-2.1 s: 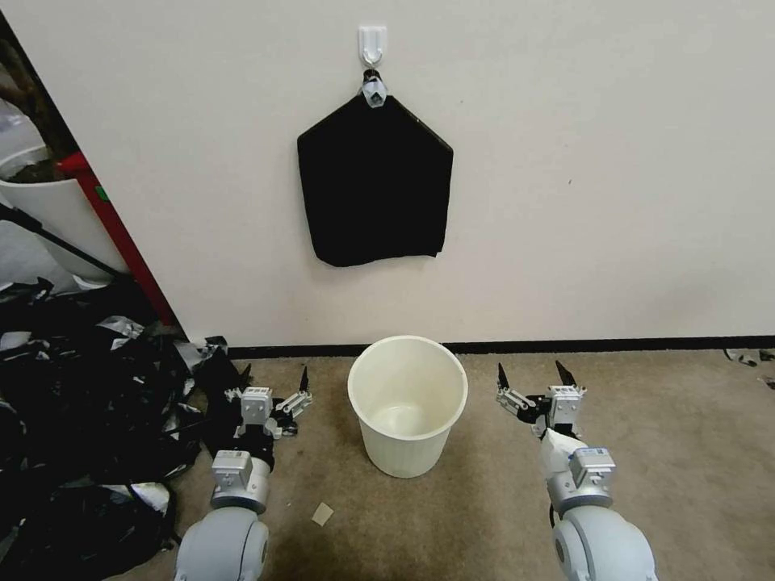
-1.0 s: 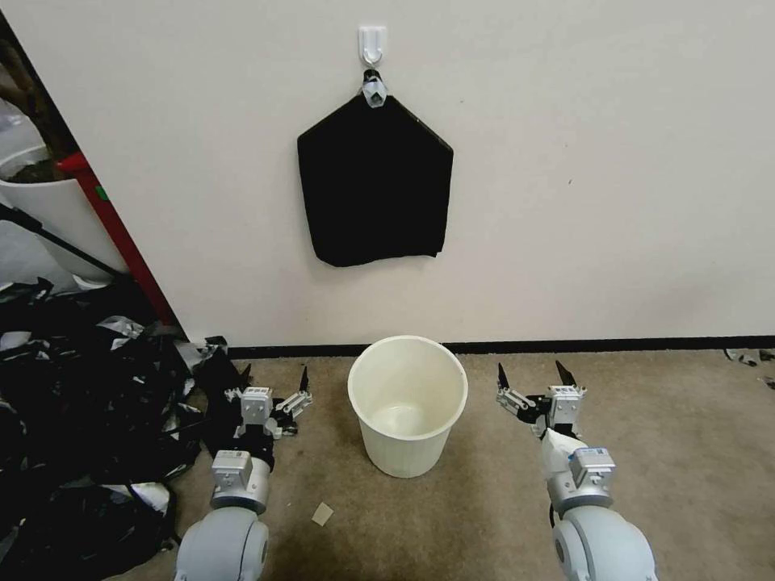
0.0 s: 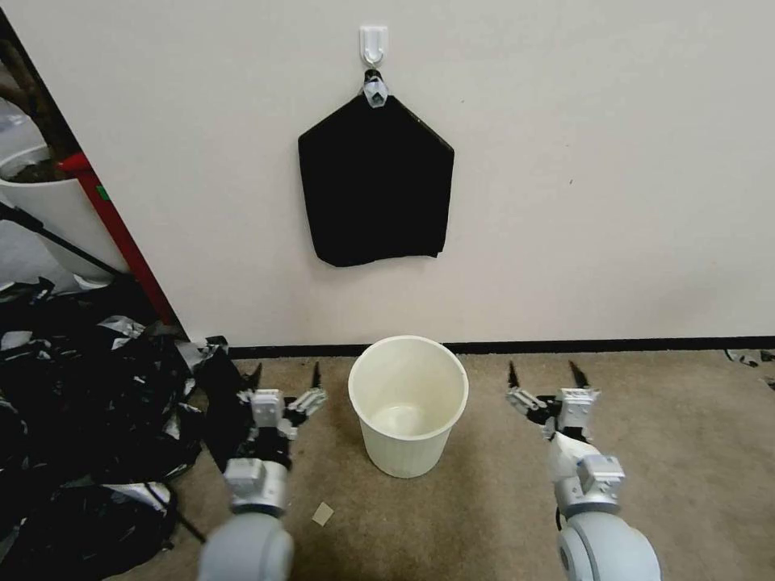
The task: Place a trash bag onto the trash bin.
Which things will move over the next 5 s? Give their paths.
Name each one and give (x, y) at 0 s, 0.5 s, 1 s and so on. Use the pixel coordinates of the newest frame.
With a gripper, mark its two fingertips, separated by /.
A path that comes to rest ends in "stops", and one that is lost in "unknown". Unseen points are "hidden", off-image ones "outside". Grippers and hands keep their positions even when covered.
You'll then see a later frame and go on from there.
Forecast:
robot's left gripper: (268, 368)/(323, 364) (273, 364)/(330, 363) (233, 353)/(293, 349) (229, 355)/(288, 347) (228, 366)/(286, 358) (219, 365)/(277, 356) (213, 362)/(271, 353) (209, 364)/(268, 354) (216, 367)/(274, 357) stops
robot's right gripper: (577, 363)/(517, 362) (623, 362)/(554, 357) (550, 331)/(501, 324) (445, 207)/(417, 190) (392, 118)/(360, 100) (381, 104)/(347, 85) (371, 83)/(337, 60) (372, 72)/(343, 51) (370, 71)/(354, 61) (365, 75)/(365, 75) (380, 147)/(380, 147)

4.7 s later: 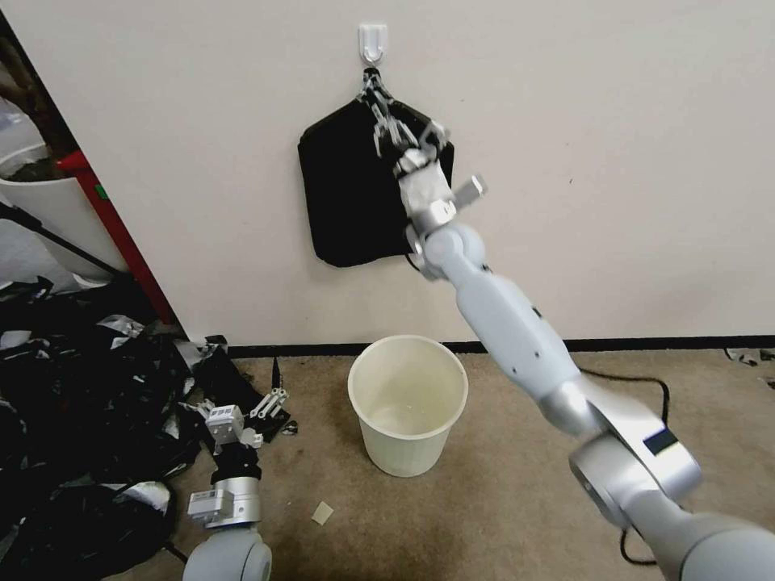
robot's left gripper: (218, 370)/(276, 361) (219, 370)/(276, 361) (225, 361)/(283, 353) (238, 324)/(296, 325) (287, 199)/(349, 230) (338, 173)/(386, 219) (352, 196)/(375, 216) (362, 205)/(362, 205) stops
robot's right gripper: (369, 90)/(369, 90) (391, 194)/(391, 194) (393, 261)/(393, 261) (389, 299)/(389, 299) (414, 229)/(414, 229) (410, 236)/(410, 236) (408, 235)/(408, 235) (419, 264)/(410, 268) (486, 176)/(442, 198) (460, 190)/(422, 235) (441, 179)/(418, 210)

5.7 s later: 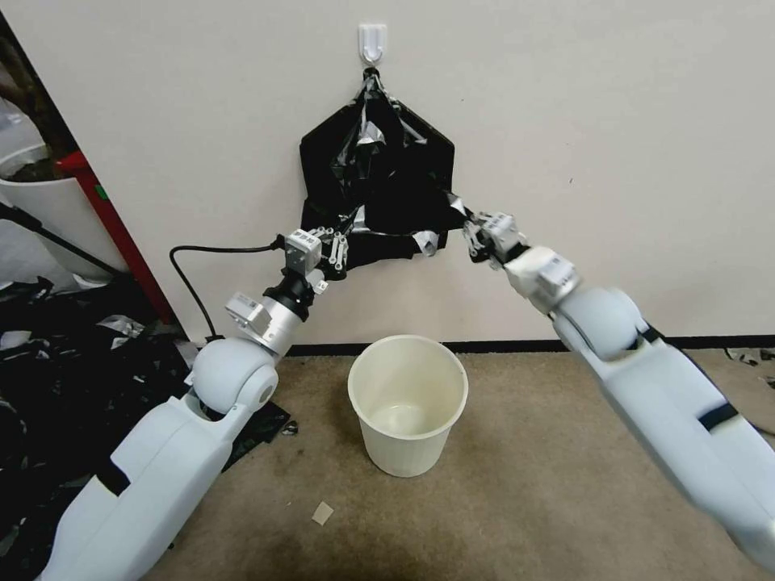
black trash bag: (383, 182) (394, 237) (406, 292) (406, 323) (407, 354) (408, 385) (406, 402) (405, 416) (406, 421) stops
robot's left gripper: (359, 207)/(359, 208) (351, 256)/(352, 256) (356, 270)/(356, 270) (380, 318)/(380, 318) (376, 365)/(376, 366) (350, 387)/(351, 387) (350, 428)/(350, 428) (359, 424)/(360, 424) (361, 429)/(362, 429) (336, 447)/(357, 458) (324, 389)/(378, 409)
robot's right gripper: (446, 203)/(446, 203) (478, 263)/(478, 263) (480, 289)/(479, 289) (475, 328)/(475, 328) (472, 390)/(472, 390) (468, 415)/(468, 415) (478, 431)/(477, 431) (484, 436)/(484, 436) (481, 437)/(481, 437) (492, 457)/(467, 463) (497, 368)/(444, 378)

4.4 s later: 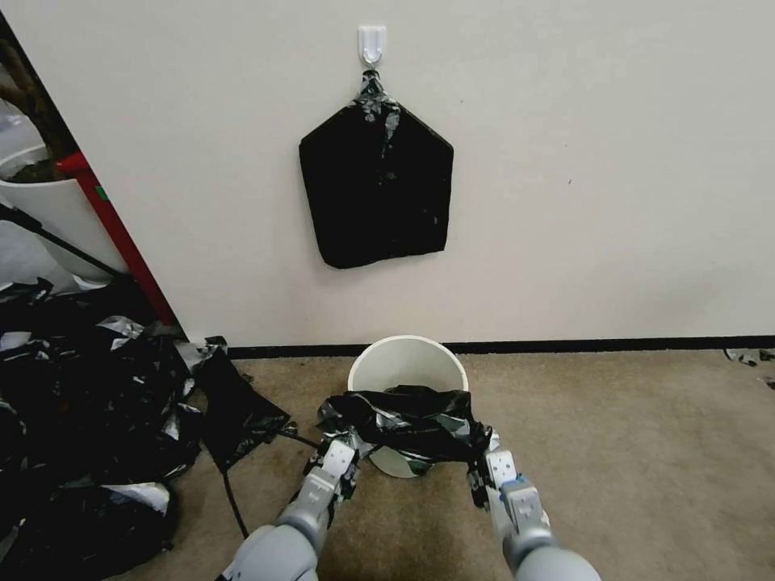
black trash bag: (408, 425) (409, 426) (411, 426) (411, 426) (400, 408) (397, 415) (404, 409) (404, 403) (403, 397) stops
white trash bin: (407, 405) (407, 405) (407, 405) (407, 405) (403, 391) (431, 398) (442, 402) stops
robot's left gripper: (340, 443)/(356, 452) (329, 406)/(377, 426) (307, 376)/(364, 387) (293, 372)/(349, 380) (293, 372)/(349, 380) (297, 369)/(353, 376) (292, 371)/(347, 378) (285, 368)/(338, 372) (268, 362)/(321, 363) (309, 359)/(358, 361) (364, 371)/(408, 374)
robot's right gripper: (490, 453)/(471, 457) (495, 395)/(444, 406) (473, 339)/(434, 351) (453, 345)/(427, 356) (452, 354)/(444, 355) (487, 401)/(484, 399) (497, 414)/(487, 408) (450, 350)/(412, 348) (431, 375)/(397, 378) (430, 368)/(420, 368) (434, 366)/(434, 366)

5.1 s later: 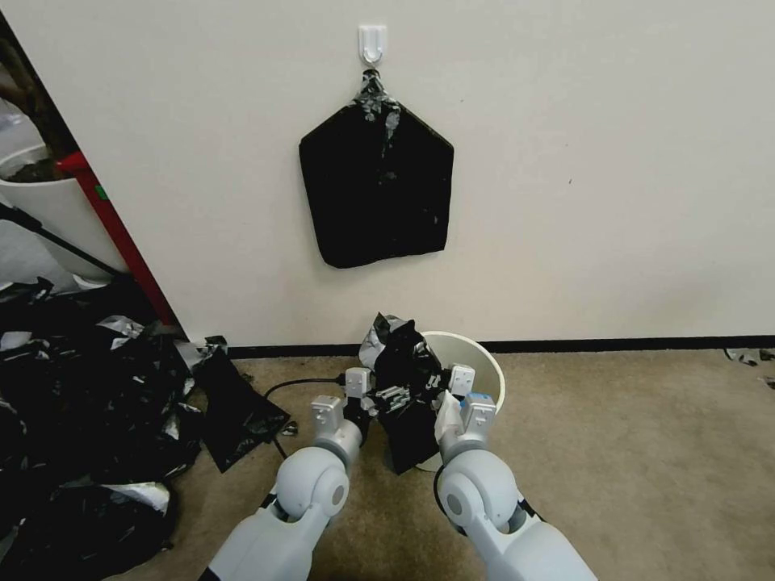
black trash bag: (404, 391) (408, 388) (411, 383) (408, 370) (401, 350) (392, 336) (383, 323) (387, 313) (388, 322) stops
white trash bin: (443, 399) (441, 404) (432, 405) (417, 387) (403, 357) (392, 339) (381, 324) (386, 314) (387, 322) stops
robot's left gripper: (368, 374)/(411, 377) (385, 386)/(410, 388) (378, 399)/(381, 400) (359, 365)/(360, 365) (349, 336)/(350, 336) (341, 308)/(342, 307) (335, 306)/(336, 306) (335, 303)/(336, 303) (336, 300)/(337, 300) (332, 309)/(333, 309) (323, 308)/(324, 308)
robot's right gripper: (435, 364)/(435, 364) (438, 349)/(438, 349) (443, 344)/(443, 344) (467, 340)/(467, 340) (469, 362)/(468, 361) (413, 385)/(413, 385) (414, 369)/(413, 369) (434, 346)/(434, 346) (429, 368)/(429, 368) (466, 343)/(446, 350) (488, 357)/(443, 360)

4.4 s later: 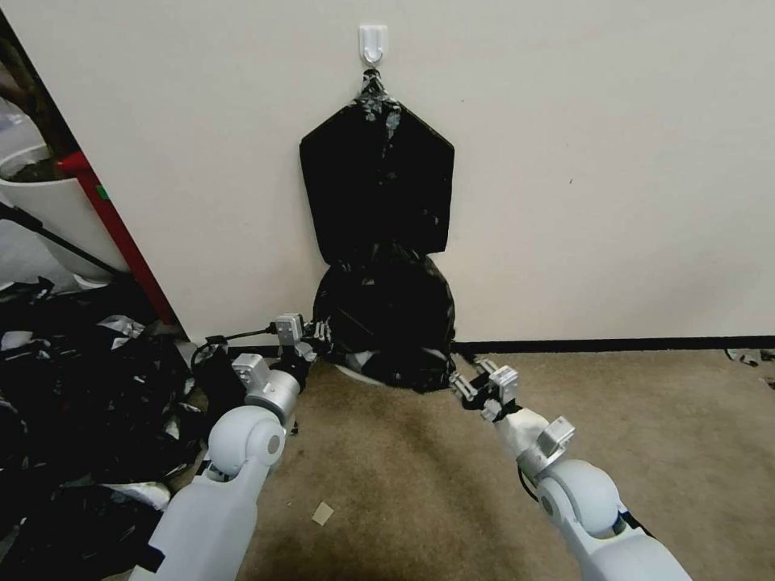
black trash bag: (385, 318) (385, 320) (384, 323) (385, 325) (388, 331) (390, 329) (390, 321) (392, 320) (410, 345) (426, 365) (440, 380)
white trash bin: (384, 318) (383, 320) (383, 322) (383, 324) (387, 325) (389, 324) (390, 320) (392, 322) (410, 347) (426, 367) (440, 382)
robot's left gripper: (333, 307)/(334, 307) (324, 308)/(325, 308) (323, 305)/(324, 305) (325, 306)/(326, 306) (330, 305)/(331, 304) (341, 311)/(342, 311) (337, 307)/(338, 307) (334, 304)/(335, 303) (355, 327)/(356, 327) (366, 338)/(367, 338) (383, 345)/(385, 345)
robot's right gripper: (450, 344)/(435, 353) (493, 358)/(453, 355) (449, 360)/(402, 393) (413, 373)/(391, 394) (389, 397)/(388, 398) (420, 397)/(420, 397) (434, 378)/(430, 385) (438, 409)/(425, 450) (415, 330)/(405, 332) (436, 355)/(436, 355) (451, 371)/(450, 371)

